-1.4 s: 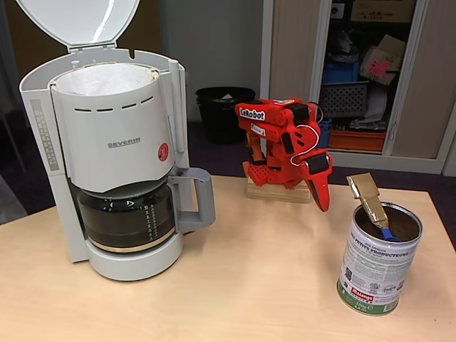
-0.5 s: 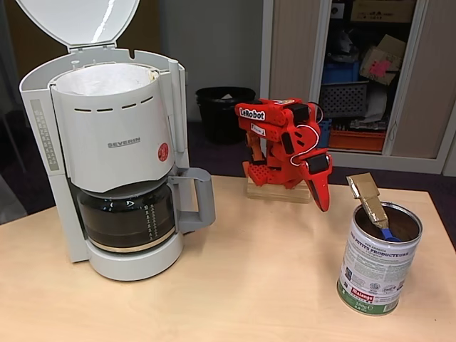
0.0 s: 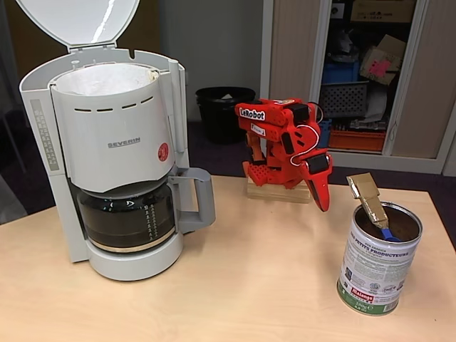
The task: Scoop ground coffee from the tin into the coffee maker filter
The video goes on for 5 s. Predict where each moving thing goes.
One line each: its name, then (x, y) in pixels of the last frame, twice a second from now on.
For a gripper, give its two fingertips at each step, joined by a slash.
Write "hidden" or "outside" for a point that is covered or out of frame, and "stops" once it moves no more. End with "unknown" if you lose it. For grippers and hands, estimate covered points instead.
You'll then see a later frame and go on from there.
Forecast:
gripper: (324, 210)/(324, 210) (324, 210)/(324, 210) (334, 210)/(334, 210) (333, 192)/(333, 192) (331, 165)/(331, 165) (335, 166)/(339, 161) (342, 178)/(357, 165) (356, 192)/(375, 183) (369, 199)/(385, 192) (378, 199)/(379, 199) (382, 191)/(383, 191)

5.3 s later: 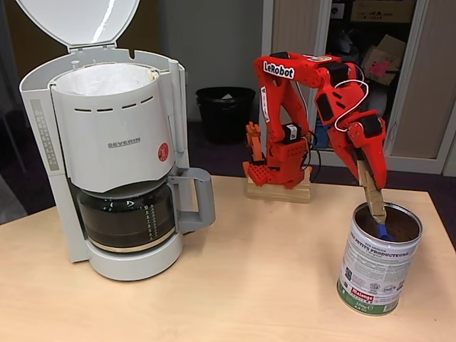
blue scoop with cardboard handle: (377, 207) (375, 210) (375, 211) (385, 207) (395, 203) (399, 197) (385, 190) (380, 182) (384, 164) (388, 142) (334, 96)
gripper: (376, 191)/(378, 190) (361, 195)/(363, 194) (369, 199)/(371, 198) (373, 192)/(375, 192) (387, 190)/(389, 190) (402, 184)/(403, 183) (388, 177)/(389, 177) (381, 165)/(382, 164) (389, 152)/(390, 151) (387, 126)/(388, 125) (348, 84)/(348, 82)

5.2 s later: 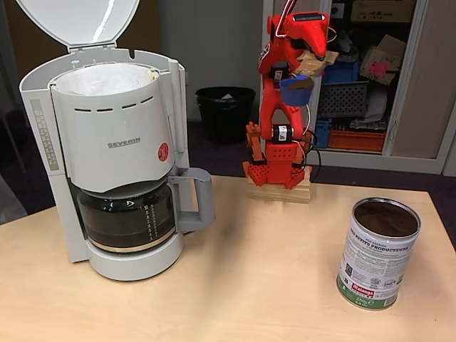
blue scoop with cardboard handle: (306, 77) (223, 48) (171, 30) (143, 14) (140, 14) (140, 20) (140, 23) (140, 23) (140, 21) (140, 19) (173, 27)
gripper: (323, 65)/(323, 63) (252, 42)/(252, 39) (195, 27)/(194, 24) (173, 3)/(172, 1) outside (165, 7)/(164, 6) (170, 1)/(169, 1) (168, 12)/(167, 12) (173, 5)/(172, 6) (161, 6)/(160, 7) outside

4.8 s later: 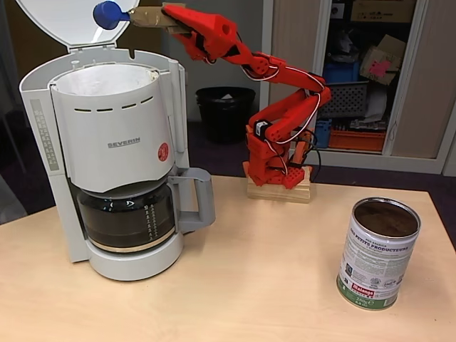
blue scoop with cardboard handle: (140, 17) (221, 42) (302, 66) (344, 77) (357, 88) (362, 134) (385, 169) (390, 193) (385, 206) (383, 211) (381, 212)
gripper: (166, 2)/(165, 3) outside (321, 56)/(321, 54) (358, 78)/(359, 76) (355, 85)/(355, 83) (363, 122)/(364, 121) (390, 154)/(391, 153) (398, 176)/(399, 176) (392, 193)/(392, 192) (389, 197)/(394, 197) (380, 194)/(386, 197)

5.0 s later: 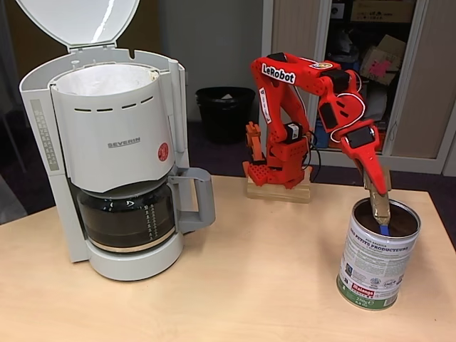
gripper: (380, 194)/(386, 197) (361, 192)/(364, 195) (337, 199)/(337, 199) (301, 209)/(301, 209) (285, 211)/(285, 211) (275, 212)/(275, 212) (272, 218)/(272, 218) stops

